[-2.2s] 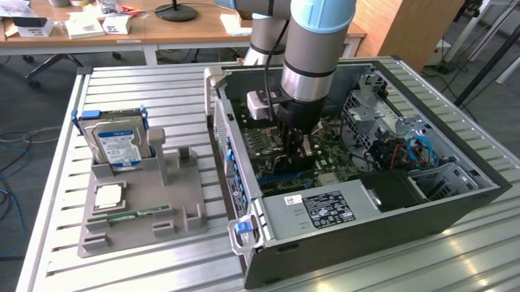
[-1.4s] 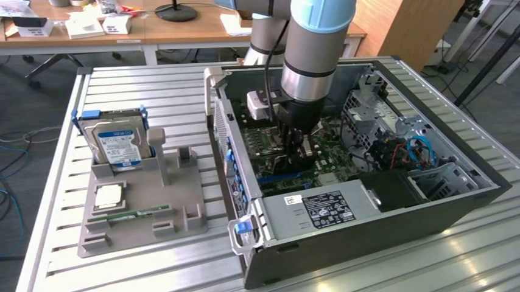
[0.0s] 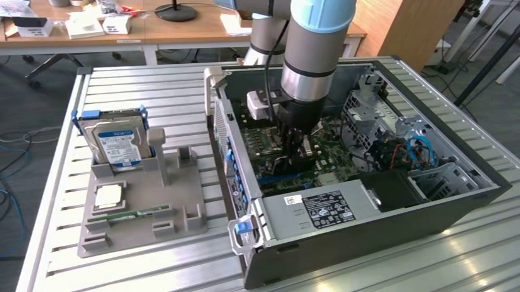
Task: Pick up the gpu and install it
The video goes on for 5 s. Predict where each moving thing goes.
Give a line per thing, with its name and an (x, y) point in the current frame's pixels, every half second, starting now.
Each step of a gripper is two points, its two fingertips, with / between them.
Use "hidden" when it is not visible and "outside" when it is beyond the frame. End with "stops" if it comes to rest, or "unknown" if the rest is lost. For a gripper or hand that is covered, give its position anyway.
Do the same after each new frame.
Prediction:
gripper: (284, 159)/(288, 167) (284, 157)/(288, 166) (285, 152)/(290, 161) (287, 146)/(291, 155) (289, 140)/(293, 149) (291, 133)/(295, 142) (292, 129)/(297, 138) (293, 125)/(298, 134) stops

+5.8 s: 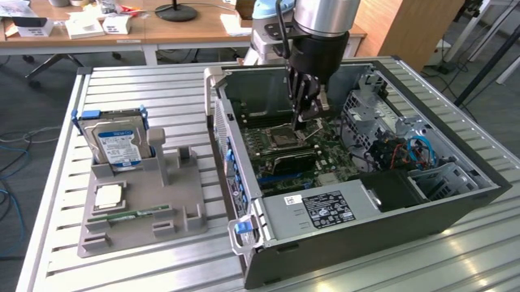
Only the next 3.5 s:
gripper: (295, 126)/(297, 129) (296, 127)/(296, 128) (296, 127)/(296, 128) (296, 128)/(296, 128) (295, 132)/(295, 132) (294, 135)/(294, 135) (293, 139)/(293, 139) (292, 142)/(292, 142)

